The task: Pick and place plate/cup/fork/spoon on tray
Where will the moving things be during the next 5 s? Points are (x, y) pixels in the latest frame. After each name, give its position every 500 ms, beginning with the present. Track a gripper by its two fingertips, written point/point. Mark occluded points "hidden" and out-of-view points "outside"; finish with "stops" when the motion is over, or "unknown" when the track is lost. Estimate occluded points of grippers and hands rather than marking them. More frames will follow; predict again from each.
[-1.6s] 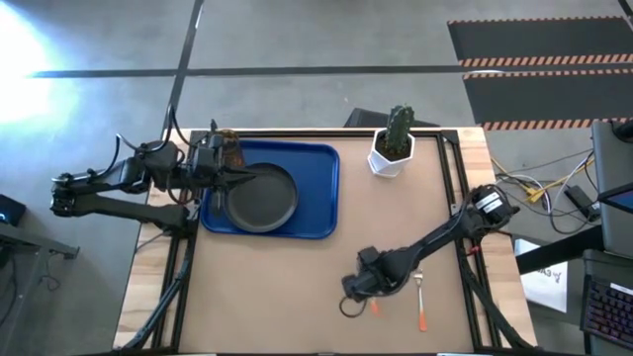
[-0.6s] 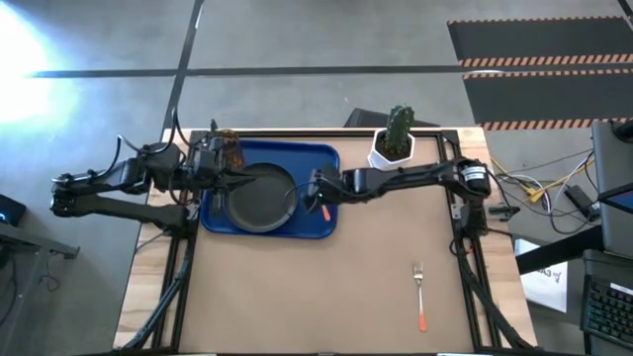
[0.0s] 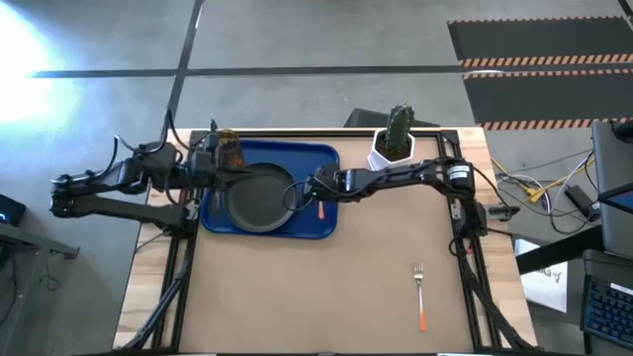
orange-handled spoon: (318, 193) (316, 195) (313, 197) (310, 198) stops
robot's left gripper: (245, 172)/(245, 172) (232, 175)/(232, 175) (227, 174)/(227, 174) (230, 175)/(230, 175) (226, 174)/(226, 174) (226, 174)/(226, 174) (226, 173)/(226, 173) (224, 174)/(224, 175) (216, 172)/(216, 172) stops
robot's right gripper: (320, 188)/(320, 188) (318, 202)/(318, 202) (315, 194)/(315, 194) (313, 192)/(313, 192) (309, 197)/(309, 197) (308, 198)/(309, 198) (305, 195)/(308, 195) (301, 184)/(305, 183) (347, 242)/(351, 241) (391, 290)/(396, 290) (406, 292)/(411, 292)

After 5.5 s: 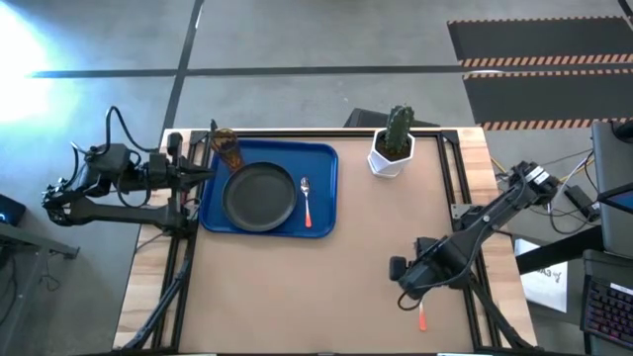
orange-handled fork: (420, 297) (420, 297) (418, 297) (416, 297) (414, 298) (390, 293) (359, 250) (328, 208) (317, 195) (319, 200) (320, 202)
robot's right gripper: (415, 283)/(419, 284) (420, 296)/(425, 296) (417, 292)/(425, 292) (407, 300)/(418, 301) (408, 301)/(415, 302) (391, 293)/(392, 293) (347, 251)/(347, 251) (304, 196)/(304, 196) (317, 193)/(317, 193) (318, 194)/(318, 194) (319, 200)/(320, 200)

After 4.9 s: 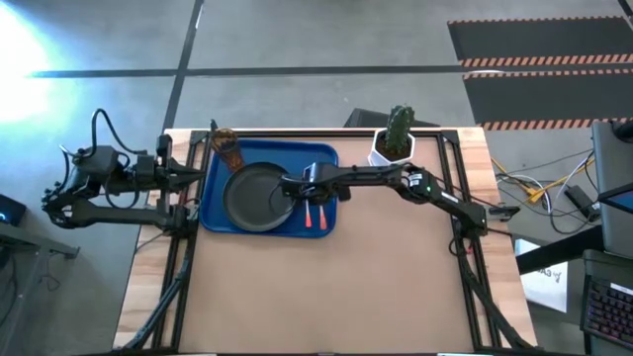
robot's right gripper: (320, 198)/(320, 198) (318, 203)/(318, 203) (320, 193)/(320, 193) (319, 191)/(319, 191) (315, 192)/(317, 192) (313, 192)/(315, 192) (321, 193)/(322, 193) (320, 194)/(321, 194) (316, 194)/(322, 193) (313, 191)/(320, 189) (310, 221)/(311, 221)

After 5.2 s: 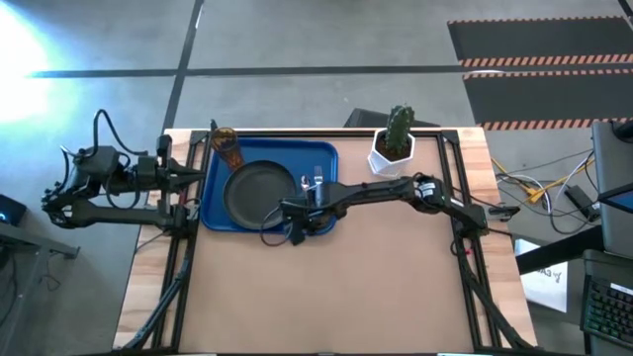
orange-handled spoon: (308, 200) (308, 200) (314, 209) (321, 218) (324, 223) stops
orange-handled fork: (320, 195) (320, 195) (327, 204) (334, 213) (338, 219) stops
blue tray: (269, 186) (269, 186) (276, 195) (283, 203) (288, 209) stops
dark round plate: (259, 195) (259, 195) (266, 203) (272, 212) (276, 217) stops
amber cup: (228, 148) (228, 148) (234, 156) (240, 164) (244, 168) stops
robot's right gripper: (312, 228)/(312, 228) (316, 231)/(316, 231) (318, 229)/(318, 229) (336, 247)/(336, 247) (353, 274)/(353, 274) (329, 255)/(329, 255) (311, 246)/(311, 245) (307, 241)/(307, 241) (304, 241)/(304, 241) (300, 237)/(300, 237) (298, 238)/(298, 238)

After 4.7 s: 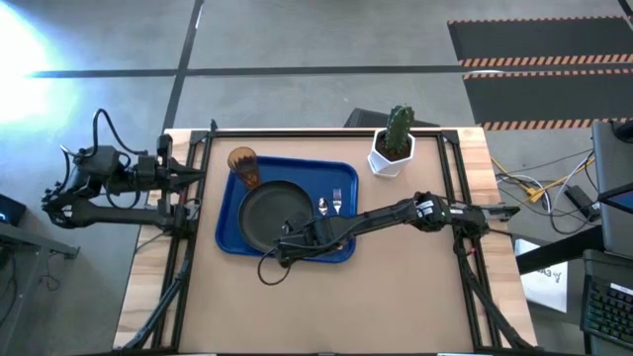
orange-handled spoon: (324, 223) (324, 223) (324, 223) (324, 223) (324, 223) (325, 225) (333, 237) (333, 237) (333, 237) (338, 245) (343, 252)
orange-handled fork: (338, 219) (338, 219) (338, 219) (338, 219) (338, 219) (339, 220) (347, 233) (347, 233) (347, 233) (352, 240) (356, 247)
blue tray: (288, 209) (288, 209) (288, 209) (288, 209) (288, 209) (289, 209) (297, 221) (297, 221) (297, 221) (301, 227) (306, 234)
dark round plate: (276, 217) (276, 217) (276, 217) (276, 217) (276, 217) (277, 218) (284, 228) (284, 228) (284, 228) (288, 235) (293, 242)
amber cup: (244, 168) (244, 168) (244, 168) (244, 168) (244, 168) (245, 169) (254, 178) (254, 178) (254, 178) (258, 184) (262, 190)
robot's right gripper: (298, 238)/(298, 238) (298, 237)/(298, 237) (298, 236)/(298, 236) (300, 250)/(300, 250) (337, 252)/(337, 252) (335, 258)/(335, 257) (353, 272)/(353, 272) (351, 271)/(351, 271) (336, 273)/(336, 273) (344, 282)/(344, 282) (359, 289)/(359, 289)

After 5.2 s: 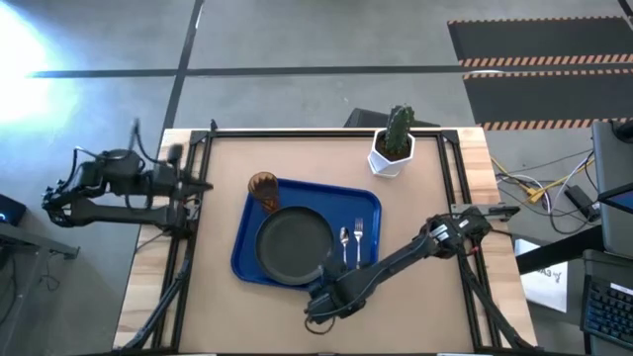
robot's left gripper: (213, 186)/(213, 186) (213, 226)/(213, 226) (222, 235)/(222, 235) (244, 213)/(244, 213) (241, 124)/(241, 124) (266, 126)/(266, 126) (276, 150)/(276, 150) (277, 143)/(277, 143) (270, 160)/(270, 160) (267, 170)/(267, 170) (264, 182)/(264, 182)
robot's right gripper: (341, 277)/(341, 277) (326, 216)/(326, 216) (330, 214)/(330, 214) (331, 227)/(331, 227) (328, 229)/(328, 229) (323, 245)/(323, 245) (322, 246)/(322, 246) (320, 248)/(320, 248) stops

